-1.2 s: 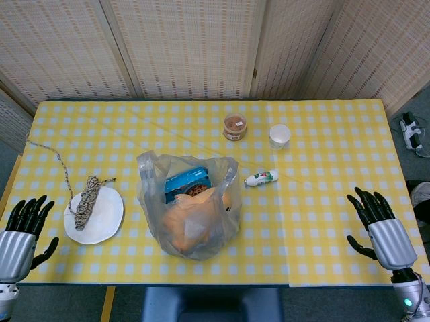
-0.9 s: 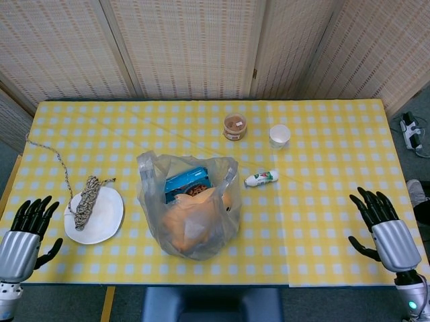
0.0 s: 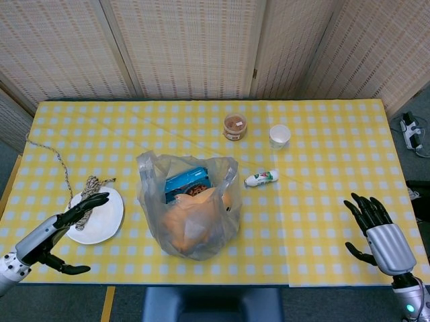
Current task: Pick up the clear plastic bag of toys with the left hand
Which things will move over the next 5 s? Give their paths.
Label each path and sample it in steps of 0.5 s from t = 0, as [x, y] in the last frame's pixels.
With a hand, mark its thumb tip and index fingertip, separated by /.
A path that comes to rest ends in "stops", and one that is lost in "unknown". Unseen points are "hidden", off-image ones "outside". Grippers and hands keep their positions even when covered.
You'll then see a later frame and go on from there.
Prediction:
clear plastic bag of toys: [191, 207] [191, 207] [191, 207] [192, 207] [194, 207] [196, 208] [197, 208] [197, 209] [199, 213] [200, 218] [198, 219]
left robot hand: [89, 268]/[109, 194] [107, 253]/[129, 181] [124, 238]/[148, 172] [144, 243]/[174, 180] [164, 243]/[195, 181] [182, 240]/[215, 181] [197, 232]/[234, 178] [207, 234]/[247, 183] [217, 248]/[261, 199] [221, 264]/[267, 218] [222, 271]/[263, 231]
right robot hand: [347, 243]/[345, 201] [345, 245]/[342, 203] [345, 246]/[342, 203] [345, 245]/[342, 203] [343, 246]/[339, 204] [342, 247]/[337, 206] [343, 248]/[338, 206] [345, 246]/[341, 204] [347, 246]/[343, 204] stops

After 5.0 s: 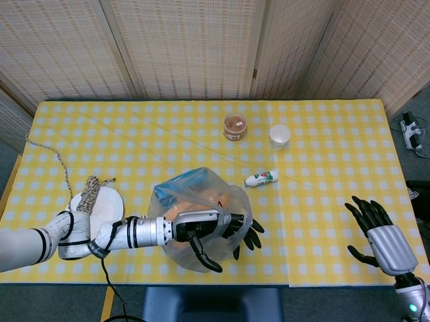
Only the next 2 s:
clear plastic bag of toys: [198, 219] [193, 219] [192, 216] [182, 206] [167, 198]
left robot hand: [222, 271]/[263, 231] [225, 263]/[215, 256] [215, 228]/[195, 237] [194, 193]/[171, 209] [180, 168]/[153, 187]

